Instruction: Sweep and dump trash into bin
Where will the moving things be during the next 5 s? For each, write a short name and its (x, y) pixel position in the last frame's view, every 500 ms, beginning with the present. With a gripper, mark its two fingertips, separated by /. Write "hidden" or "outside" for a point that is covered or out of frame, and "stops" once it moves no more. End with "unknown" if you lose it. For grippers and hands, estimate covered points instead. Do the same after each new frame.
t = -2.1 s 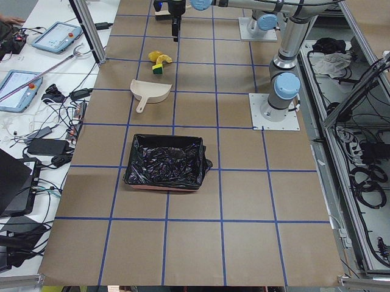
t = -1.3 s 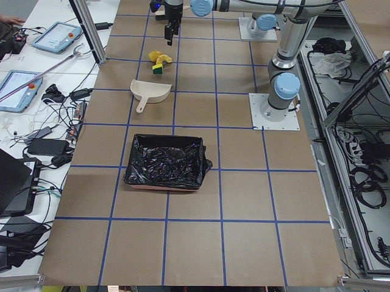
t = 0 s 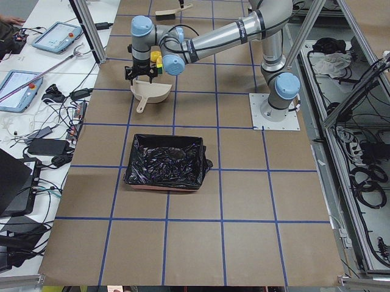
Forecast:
beige hand brush with black bristles: (170, 13) (170, 13) (169, 13) (169, 12) (168, 12) (168, 14) (167, 21) (167, 34) (168, 40) (169, 45) (169, 49)
robot's left gripper: (131, 85)/(148, 83) (135, 93)/(153, 91) (136, 105)/(152, 103) (133, 107)/(148, 108) (133, 105)/(148, 107) (133, 106)/(149, 108) (134, 108)/(149, 109) (139, 110)/(145, 110) stops
robot's right gripper: (182, 9)/(180, 3) (185, 13)/(183, 7) (189, 12)/(186, 6) (189, 11)/(187, 7) (187, 9)/(187, 7) (188, 10)/(187, 7) (187, 21)/(187, 18) (187, 36)/(188, 34) (191, 44)/(192, 41) (190, 48)/(190, 44) (190, 50)/(190, 46)

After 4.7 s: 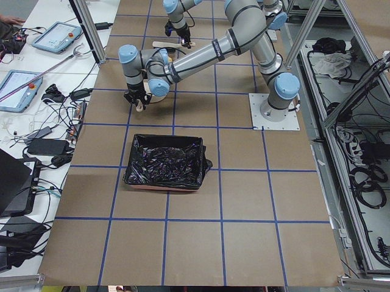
beige hand brush with black bristles: (169, 47) (169, 50) (169, 54) (169, 57) (168, 59) hidden hidden hidden hidden (167, 77) (166, 78)
robot's right gripper: (190, 49)/(190, 45) (189, 51)/(190, 48) (187, 55)/(188, 52) (186, 59)/(188, 56) (185, 63)/(187, 60) (185, 69)/(186, 66) (186, 71)/(187, 68) (186, 74)/(188, 71) (186, 78)/(187, 75) (184, 81)/(186, 78) (183, 81)/(184, 79)

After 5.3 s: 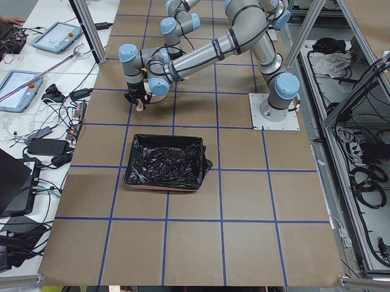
robot's right gripper: (182, 81)/(184, 79) (182, 82)/(184, 79) (182, 83)/(184, 80) (181, 83)/(183, 81) (182, 84)/(184, 82) (182, 86)/(184, 84) (181, 88)/(184, 86) (181, 89)/(183, 88) (182, 87)/(184, 85) (184, 76)/(185, 74) (182, 63)/(183, 60)

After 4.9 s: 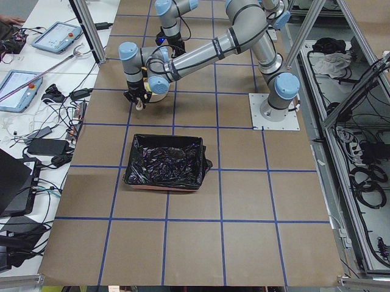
beige hand brush with black bristles: hidden (162, 56) (161, 56) (160, 57) (158, 57) (159, 60) (160, 63) (161, 67) hidden hidden hidden
orange-yellow potato-shaped toy: (146, 71) (146, 71) hidden hidden hidden hidden hidden (146, 78) stops
robot's right gripper: (182, 66)/(184, 63) (182, 57)/(182, 54) (179, 54)/(178, 51) (177, 53)/(176, 49) (177, 54)/(177, 51) (179, 58)/(178, 55) (180, 63)/(180, 60) (182, 66)/(182, 63) (183, 70)/(183, 67) (184, 74)/(184, 70) (185, 79)/(185, 76)

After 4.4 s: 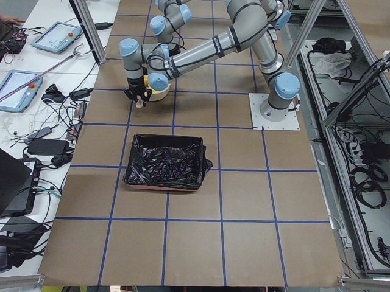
beige dustpan: (150, 91) (149, 91) (149, 92) (149, 92) (149, 92) (148, 93) (146, 95) (144, 99) (145, 107) (154, 126) (163, 145)
beige hand brush with black bristles: hidden hidden hidden (166, 78) hidden hidden hidden (166, 28) (166, 18) (165, 14) (164, 9)
yellow and green sponge: (150, 86) (150, 86) (149, 87) (149, 88) (149, 88) (149, 88) (149, 90) (149, 93) (151, 97) hidden hidden
orange-yellow potato-shaped toy: (146, 79) (145, 81) (144, 83) (144, 85) (144, 85) (144, 85) hidden hidden (131, 101) (140, 118) (148, 135)
robot's left gripper: (138, 106)/(144, 106) (138, 106)/(144, 107) (138, 107)/(144, 107) (138, 109)/(144, 109) (138, 109)/(144, 109) (138, 108)/(144, 108) (137, 110)/(143, 111) (136, 119)/(143, 119) (143, 131)/(150, 130) (155, 150)/(163, 150) (166, 173)/(174, 172)
robot's right gripper: (184, 73)/(184, 70) (185, 78)/(185, 75) (184, 83)/(185, 80) (184, 83)/(185, 80) (186, 76)/(187, 73) (187, 68)/(187, 64) (188, 49)/(188, 45) (188, 30)/(188, 27) (188, 15)/(188, 12) (187, 8)/(187, 6) (184, 7)/(184, 5)

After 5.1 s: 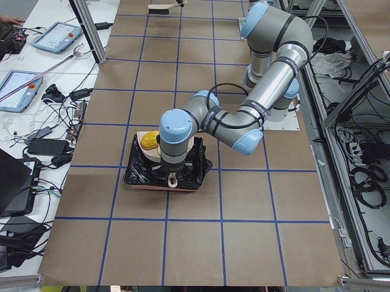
beige dustpan: (166, 150) (166, 156) (167, 163) (168, 167) (171, 167) (167, 155) (164, 144) (159, 125) (153, 101) (148, 80) (152, 84)
yellow and green sponge: hidden hidden hidden (176, 160) (170, 153) (168, 157) (166, 161) stops
orange-yellow potato-shaped toy: (151, 140) (151, 147) (151, 154) (152, 159) hidden hidden (147, 158) stops
pale yellow curved fruit slice: (167, 149) (170, 156) (173, 163) (175, 166) (174, 160) (172, 156) (170, 152) stops
robot's left gripper: (167, 179)/(176, 178) (167, 192)/(176, 192) (162, 194)/(171, 194) (159, 193)/(168, 193) (154, 186)/(163, 185) (148, 178)/(157, 177) (145, 165)/(154, 165) (144, 136)/(153, 137) (137, 96)/(144, 97) (138, 97)/(144, 97) (142, 100)/(148, 100)

